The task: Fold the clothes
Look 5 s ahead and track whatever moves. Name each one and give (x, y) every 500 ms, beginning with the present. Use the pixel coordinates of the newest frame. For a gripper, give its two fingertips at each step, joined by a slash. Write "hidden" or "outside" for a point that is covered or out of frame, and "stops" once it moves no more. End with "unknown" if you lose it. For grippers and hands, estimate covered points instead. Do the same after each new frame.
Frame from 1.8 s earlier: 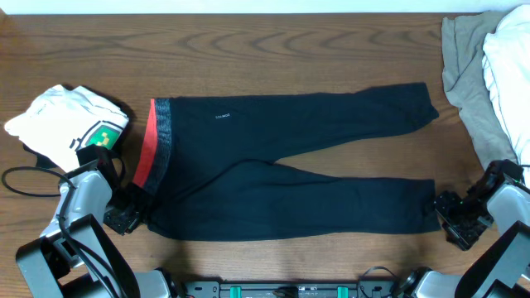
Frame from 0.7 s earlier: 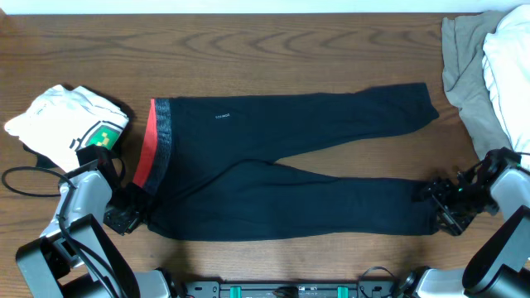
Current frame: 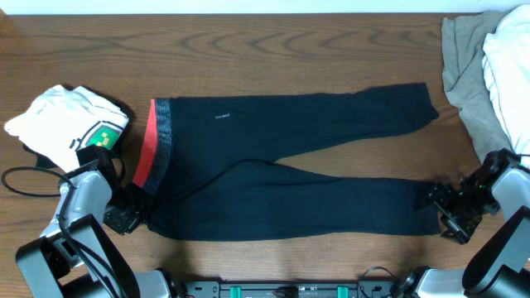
dark leggings with red waistband: (273, 164) (273, 164) (273, 164) (273, 164) (275, 162) (277, 160) (283, 153) (284, 146) (281, 141) (279, 139) (278, 138)
robot's left gripper: (143, 221)/(145, 217) (143, 221)/(145, 217) (143, 221)/(145, 217) (144, 220)/(145, 219) (141, 214)/(142, 213) (135, 206)/(136, 205) (125, 189)/(126, 188) (133, 157)/(134, 157) (142, 147)/(143, 146) (138, 151)/(138, 151) (138, 151)/(138, 150)
robot's right gripper: (417, 209)/(441, 235) (416, 213)/(438, 238) (420, 211)/(440, 234) (428, 221)/(428, 221) (445, 204)/(445, 204) (479, 203)/(479, 203) (479, 194)/(479, 194) (459, 154)/(459, 154) (451, 138)/(451, 138) (454, 131)/(454, 131) (453, 125)/(453, 125)

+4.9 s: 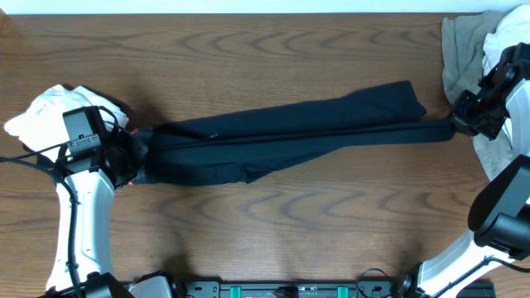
dark leggings with red waistband: (279, 140) (273, 134) (277, 132) (288, 141) (292, 155) (292, 162) (295, 165) (297, 162) (286, 153) (268, 148) (265, 147)
robot's left gripper: (139, 154)/(139, 153) (133, 129)/(134, 128) (146, 138)/(146, 137) (155, 164)/(155, 164) (159, 196)/(160, 195) (155, 206)/(155, 205) (147, 219)/(148, 218) (149, 215)/(149, 214) (144, 186)/(145, 185) (146, 171)/(160, 149) (146, 171)/(162, 152)
robot's right gripper: (454, 128)/(454, 128) (441, 112)/(441, 112) (430, 114)/(430, 114) (459, 127)/(459, 127) (470, 138)/(470, 138) (481, 155)/(481, 155) (499, 165)/(499, 165) (483, 152)/(483, 152) (466, 135)/(466, 135) (400, 106)/(432, 117) (423, 106)/(455, 118)

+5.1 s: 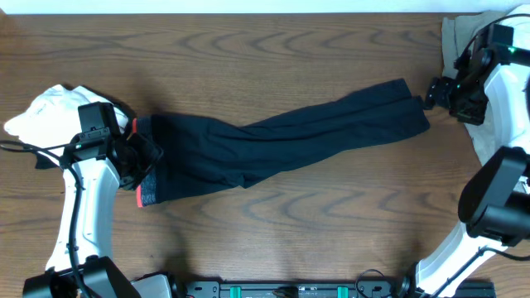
robot's left gripper: (143, 172)/(159, 153) (137, 155)/(153, 138) (140, 152)/(156, 137) (131, 152)/(147, 137) (149, 150)/(150, 149) (146, 150)/(147, 149) (137, 194)/(138, 194) (132, 209)/(132, 209) (135, 207)/(135, 206) stops
robot's right gripper: (424, 108)/(456, 119) (423, 114)/(455, 125) (422, 115)/(454, 127) (422, 115)/(454, 127) (422, 116)/(454, 127) (422, 116)/(454, 128) (422, 116)/(454, 128) (424, 107)/(457, 118) (420, 99)/(450, 103) (405, 105)/(421, 106) (410, 102)/(410, 102)

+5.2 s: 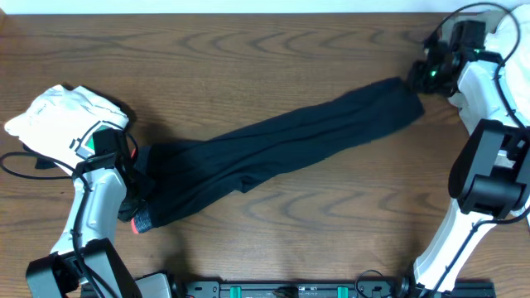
robot's right gripper: (408, 78)/(408, 78) (402, 67)/(412, 71) (406, 90)/(415, 94) (400, 96)/(407, 98) (402, 94)/(419, 99) (402, 88)/(413, 91) (401, 86)/(405, 87) (403, 79)/(403, 79) (395, 59)/(411, 67) (392, 84)/(410, 90) (398, 90)/(416, 94)

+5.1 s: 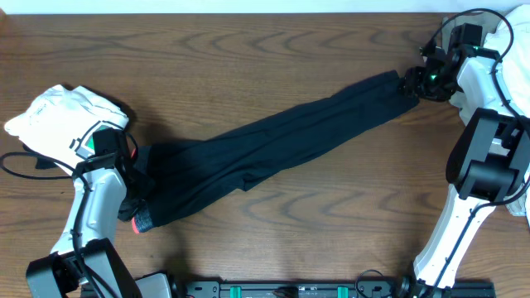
dark leggings with red waistband: (265, 151) (265, 151) (265, 151) (268, 151) (321, 148) (317, 149) (308, 151) (302, 153) stops
robot's left gripper: (136, 204)/(136, 203) (136, 204)/(137, 203) (133, 208)/(140, 199) (130, 213)/(143, 199) (131, 206)/(147, 189) (134, 206)/(150, 188) (134, 206)/(151, 188) (135, 207)/(151, 190) (142, 206)/(158, 189) stops
robot's right gripper: (398, 90)/(417, 93) (388, 91)/(407, 94) (394, 95)/(398, 95) (412, 102)/(412, 102) (495, 106)/(495, 106) (415, 101)/(415, 101) (340, 133)/(341, 133) (329, 150)/(345, 143) (319, 154)/(340, 145) (306, 173)/(323, 163) (305, 170)/(323, 160)

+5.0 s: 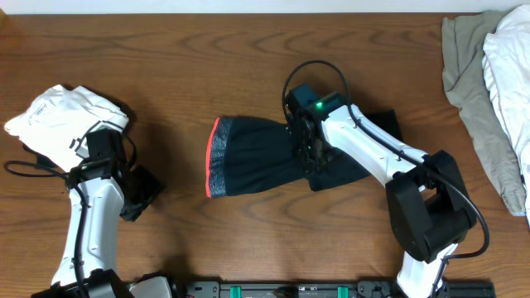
robot's left gripper: (143, 205)/(159, 188) (143, 205)/(159, 188) (143, 205)/(159, 188) (143, 205)/(159, 188) (143, 205)/(159, 188) (144, 205)/(163, 185) (176, 180)/(199, 162) (197, 188)/(221, 171) (204, 217)/(227, 195) (219, 199)/(237, 177) (230, 202)/(245, 177)
robot's right gripper: (305, 170)/(323, 160) (316, 168)/(318, 167) (320, 154)/(320, 154) (331, 134)/(331, 134) (316, 122)/(317, 122) (306, 136)/(330, 131) (310, 144)/(334, 138) (312, 146)/(335, 141) stops

